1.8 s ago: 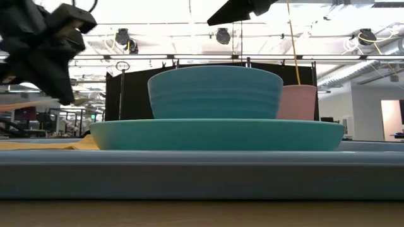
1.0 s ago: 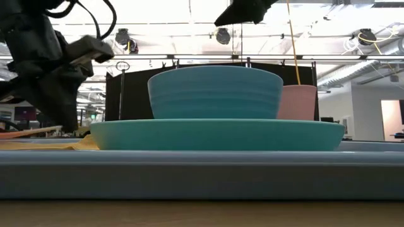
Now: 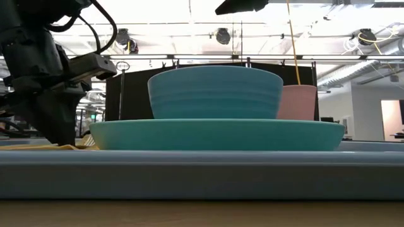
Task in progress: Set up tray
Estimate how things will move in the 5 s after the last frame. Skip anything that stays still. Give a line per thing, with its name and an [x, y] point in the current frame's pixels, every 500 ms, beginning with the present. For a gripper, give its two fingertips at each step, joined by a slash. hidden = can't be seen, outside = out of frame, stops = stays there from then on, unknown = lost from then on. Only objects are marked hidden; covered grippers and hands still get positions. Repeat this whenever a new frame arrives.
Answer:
robot's left gripper: [64, 152]/[66, 151] [61, 152]/[70, 149] [65, 146]/[76, 142] [78, 128]/[86, 123] [80, 99]/[85, 92] [73, 68]/[75, 59] [41, 75]/[42, 62] [15, 120]/[22, 110] outside outside outside
robot's right gripper: [217, 11]/[218, 9] [217, 12]/[219, 11] [217, 12]/[219, 11] [215, 11]/[217, 10] [212, 7]/[214, 6] outside outside outside outside outside outside

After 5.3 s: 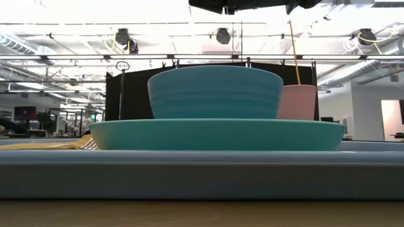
orange-handled spoon: hidden hidden hidden hidden hidden hidden hidden [24, 98] [50, 110] [62, 131] hidden
robot's left gripper: outside outside outside outside outside outside outside [52, 97]/[53, 96] [89, 104]/[90, 104] [101, 128]/[102, 128] [92, 153]/[93, 153]

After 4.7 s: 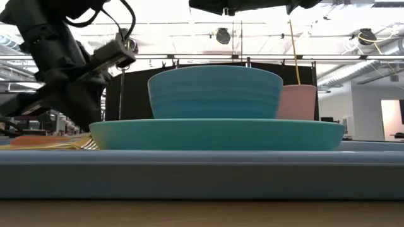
robot's left gripper: [98, 138]/[99, 137] [92, 157]/[93, 156] [90, 156]/[96, 153] [98, 148]/[108, 142] [107, 140]/[114, 135] [118, 135]/[125, 131] [123, 138]/[131, 133] [115, 142]/[123, 138] [111, 147]/[118, 144] stops

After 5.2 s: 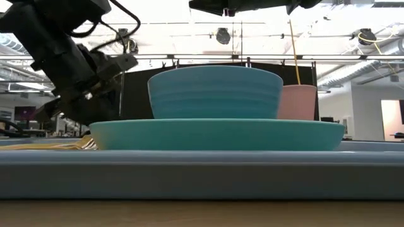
robot's left gripper: [114, 139]/[121, 135] [123, 86]/[128, 81] [114, 72]/[118, 66] [111, 58]/[115, 51] [122, 51]/[126, 46] [128, 55]/[132, 52] [134, 50]/[138, 49] stops
robot's right gripper: [190, 3]/[191, 4] [196, 25]/[197, 27] outside/[227, 4] [261, 21]/[260, 27] [291, 29]/[292, 37] [323, 74]/[327, 81] [334, 110]/[342, 117] [348, 151]/[365, 165] [323, 115]/[341, 135] [314, 122]/[331, 141] [315, 132]/[333, 149]

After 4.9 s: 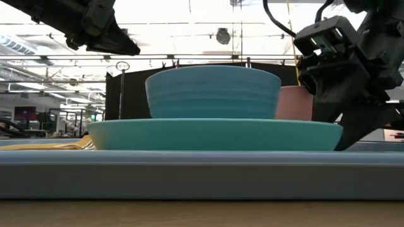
teal plate: [215, 136] [219, 136] [230, 135] [242, 135] [252, 134] [252, 134] [248, 134] [245, 134] stops
blue bowl: [213, 101] [217, 101] [225, 100] [234, 98] [241, 95] [241, 95] [238, 95] [235, 95] stops
robot's left gripper: [136, 52]/[139, 51] [136, 52]/[140, 51] [136, 52]/[140, 51] [136, 52]/[140, 51] [136, 53]/[140, 52] [136, 53]/[140, 52] [137, 54]/[140, 52] [144, 58]/[147, 56] [121, 89]/[124, 84] [53, 111]/[56, 105] outside
robot's right gripper: [315, 132]/[332, 149] [318, 135]/[329, 147] [322, 138]/[328, 145] [336, 141]/[342, 147] [342, 140]/[351, 150] [333, 121]/[347, 139] [348, 105]/[360, 121] [284, 57]/[288, 72] [247, 14]/[247, 24] [234, 7]/[237, 15] [232, 9]/[236, 17]

